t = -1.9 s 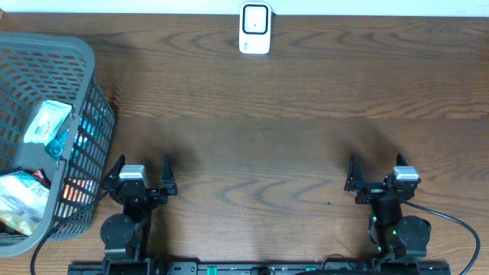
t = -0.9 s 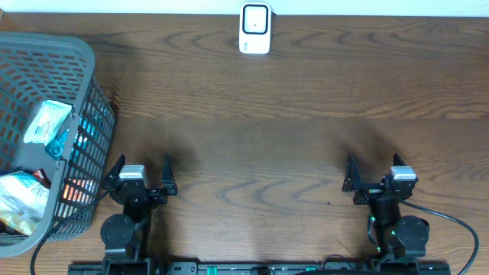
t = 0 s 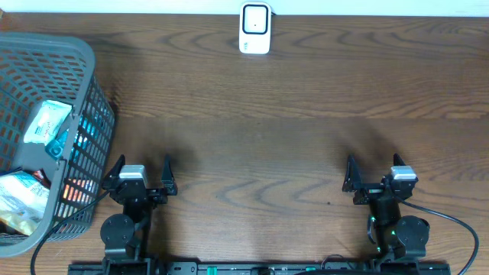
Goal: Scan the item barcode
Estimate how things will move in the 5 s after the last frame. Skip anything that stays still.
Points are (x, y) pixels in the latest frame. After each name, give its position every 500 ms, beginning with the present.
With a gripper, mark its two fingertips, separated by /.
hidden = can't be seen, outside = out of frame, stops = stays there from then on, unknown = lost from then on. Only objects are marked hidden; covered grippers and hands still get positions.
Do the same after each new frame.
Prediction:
robot's left gripper: (125, 157)/(166, 156) (125, 156)/(166, 156) (126, 156)/(167, 156) (125, 153)/(166, 152) (132, 147)/(172, 152) (127, 116)/(169, 121) (136, 81)/(178, 86) (66, 101)/(106, 77) outside outside/(2, 170) outside/(19, 177)

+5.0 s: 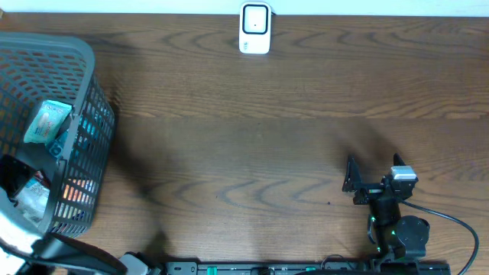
white snack bag with blue edges: (21, 202) (21, 202) hidden hidden hidden hidden hidden (217, 120) (220, 124) (221, 131) (221, 133)
robot's left gripper: outside/(19, 177) outside/(10, 188) (9, 220)/(35, 187) (26, 191)/(28, 189) outside (148, 64)/(150, 63) (219, 98)/(222, 98) (221, 108)/(224, 107) (216, 113)/(222, 110) (213, 125)/(219, 123) (210, 125)/(242, 117)

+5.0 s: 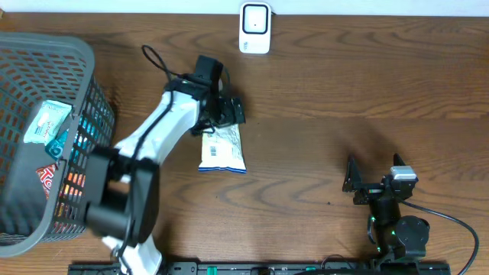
small orange tissue pack: (76, 183) (76, 183) hidden hidden (76, 183) (76, 183) (76, 183) (76, 183) (45, 141) (82, 107) (209, 105)
robot's left gripper: (210, 125)/(242, 117) (194, 81)/(232, 81) (123, 69)/(165, 59) (44, 78)/(76, 49) (29, 179)/(34, 136) (61, 199)/(69, 161) (72, 203)/(79, 170) (76, 194)/(79, 181) (8, 150)/(10, 135) (82, 91)/(92, 80) (206, 94)/(219, 89)

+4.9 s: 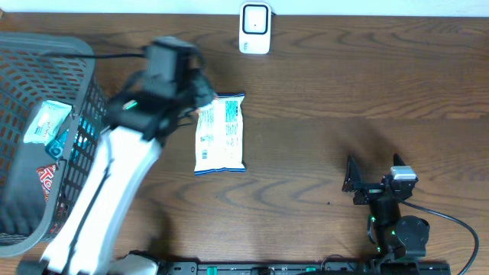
small orange tissue pack: (203, 103) (232, 115) (255, 119) (267, 118) stops
robot's left gripper: (193, 89)/(205, 84) (230, 110)/(242, 106) (226, 118)/(251, 108) (210, 96)/(245, 82) (74, 65)/(112, 36) (18, 142)/(36, 99) (51, 154)/(60, 115) (66, 150)/(70, 112) (73, 147)/(75, 110) (70, 151)/(67, 114) (77, 158)/(64, 127)

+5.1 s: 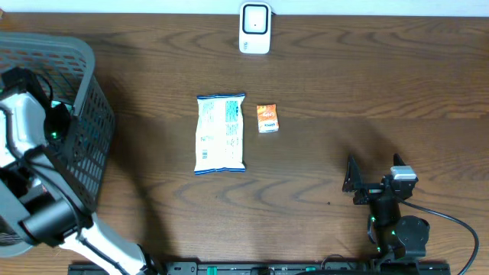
teal mouthwash bottle: (73, 137) (73, 137) (70, 133) (59, 123) (73, 109) (169, 110) (264, 111) (291, 133) stops
robot's left gripper: (81, 159)/(67, 130) (84, 158)/(74, 138) (75, 163)/(68, 144) (43, 146)/(31, 122) outside (128, 87)/(133, 58) (253, 92)/(275, 83) (280, 125)/(302, 123) (274, 129)/(303, 128) (271, 118)/(307, 118) (221, 73)/(266, 71)

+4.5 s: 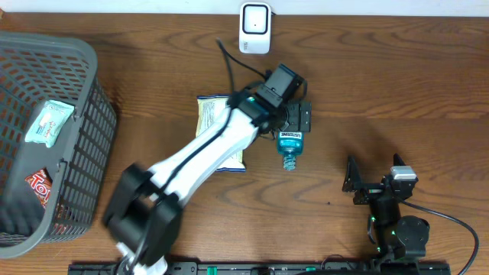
red candy bar: (49, 199) hidden hidden hidden (49, 199) hidden hidden hidden (18, 162) (65, 75) (165, 60)
robot's left gripper: (271, 118)/(307, 118) (221, 73)/(266, 71) (93, 59)/(135, 32) outside/(2, 87) (7, 204)/(10, 162) (36, 209)/(55, 174) (45, 219)/(64, 185) (55, 205)/(58, 200) (6, 163)/(7, 162) outside (189, 45)/(191, 45)

